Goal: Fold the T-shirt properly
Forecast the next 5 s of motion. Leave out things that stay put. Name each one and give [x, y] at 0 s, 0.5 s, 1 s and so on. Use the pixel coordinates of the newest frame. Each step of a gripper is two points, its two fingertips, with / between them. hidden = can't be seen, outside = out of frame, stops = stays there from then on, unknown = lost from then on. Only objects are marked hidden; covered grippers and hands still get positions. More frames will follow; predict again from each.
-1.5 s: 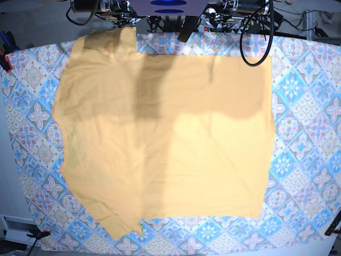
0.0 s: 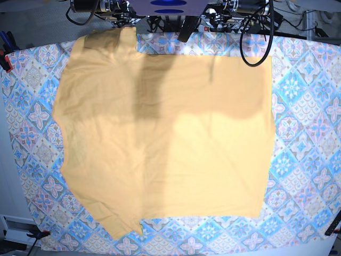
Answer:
robot's left gripper: [217, 20]/[217, 20] [217, 21]/[217, 21] [217, 21]/[217, 21] [219, 21]/[219, 21] [229, 10]/[228, 10] outside outside [263, 6]/[262, 6] [267, 30]/[266, 30] [261, 48]/[260, 48] [266, 47]/[265, 47]
robot's right gripper: [129, 15]/[128, 15] [128, 15]/[128, 15] [128, 15]/[128, 15] [127, 16]/[127, 16] [119, 10]/[119, 10] outside outside outside outside outside [62, 4]/[61, 3]

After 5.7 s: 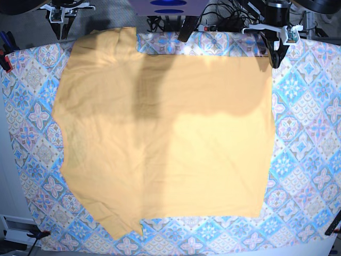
robot's left gripper: [271, 63]/[271, 63] [272, 68]/[271, 68] [272, 70]/[261, 68] [286, 73]/[275, 69] [286, 62]/[275, 57] [289, 58]/[279, 53] [289, 57]/[279, 53] [289, 57]/[279, 53] [292, 60]/[282, 55] [293, 60]/[283, 56] [296, 68]/[286, 63]
robot's right gripper: [66, 35]/[61, 35] [68, 54]/[58, 54] [68, 58]/[58, 58] [68, 61]/[58, 60] [67, 59]/[57, 59] [68, 63]/[59, 61] [75, 62]/[66, 59] [79, 49]/[71, 46] [88, 49]/[74, 46] [90, 52]/[77, 48] [92, 52]/[78, 48]

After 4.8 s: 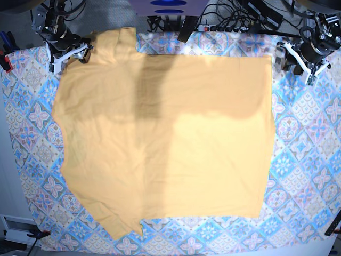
robot's left gripper: [293, 67]/[283, 63] [291, 70]/[281, 65] [279, 62]/[269, 58] [271, 60]/[262, 55] [266, 58]/[258, 54] [265, 57]/[259, 54] [274, 45]/[263, 41] [274, 51]/[262, 48] [272, 55]/[261, 52] [261, 64]/[251, 61] [248, 62]/[244, 60]

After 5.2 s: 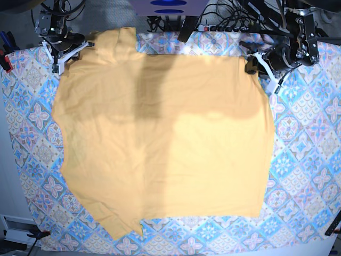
yellow T-shirt: [160, 133] [165, 128] [166, 128] [167, 129] [166, 130] [165, 134] [166, 143] [167, 151] [167, 156] stops
robot's left gripper: [249, 62]/[245, 60] [265, 53]/[263, 52] [277, 53]/[275, 53] [283, 57]/[281, 57] [278, 64]/[276, 63] [280, 76]/[278, 75] [286, 83]/[283, 82] [291, 97]/[288, 96] [291, 111]/[288, 110] [281, 117]/[278, 116] [281, 115]/[279, 115]
robot's right gripper: [84, 49]/[80, 49] [92, 50]/[91, 50] [74, 59]/[73, 59] [72, 63]/[71, 63] [72, 64]/[71, 64] [73, 73]/[71, 73] [70, 84]/[69, 84] [67, 106]/[66, 106] [69, 122]/[68, 122] [77, 132]/[76, 132] [76, 135]/[75, 135]

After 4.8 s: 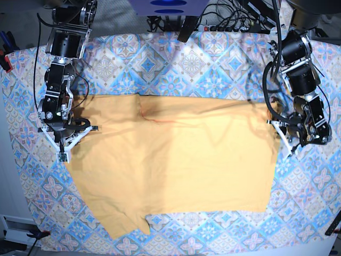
robot's left gripper: [278, 116]/[276, 116] [287, 116]/[277, 113] [287, 116]/[277, 113] [298, 119]/[286, 116] [297, 109]/[284, 105] [286, 89]/[274, 86] [281, 100]/[268, 97] [281, 103]/[268, 101] [279, 103]/[267, 99] [269, 104]/[258, 101] [266, 99]/[265, 98]
robot's right gripper: [76, 136]/[75, 136] [77, 135]/[73, 135] [75, 136]/[64, 136] [77, 130]/[65, 130] [80, 120]/[67, 120] [78, 114]/[65, 114] [84, 112]/[71, 114] [74, 113]/[62, 113] [65, 110]/[54, 110] [74, 107]/[63, 107] [73, 107]/[70, 107]

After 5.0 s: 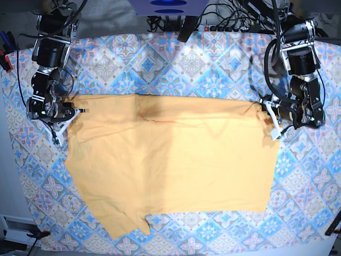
yellow T-shirt: [166, 157] [167, 155] [168, 149] [167, 147] stops
robot's left gripper: [266, 99]/[265, 98] [266, 95]/[265, 95] [280, 88]/[280, 88] [293, 82]/[292, 82] [306, 97]/[295, 95] [283, 95]/[272, 94] [267, 100]/[263, 99] [274, 88]/[273, 88] [297, 86]/[296, 86] [307, 105]/[294, 104] [274, 96]/[262, 97]
robot's right gripper: [73, 107]/[70, 107] [75, 100]/[73, 101] [76, 94]/[74, 94] [73, 86]/[71, 86] [72, 86]/[71, 87] [69, 85]/[67, 86] stops

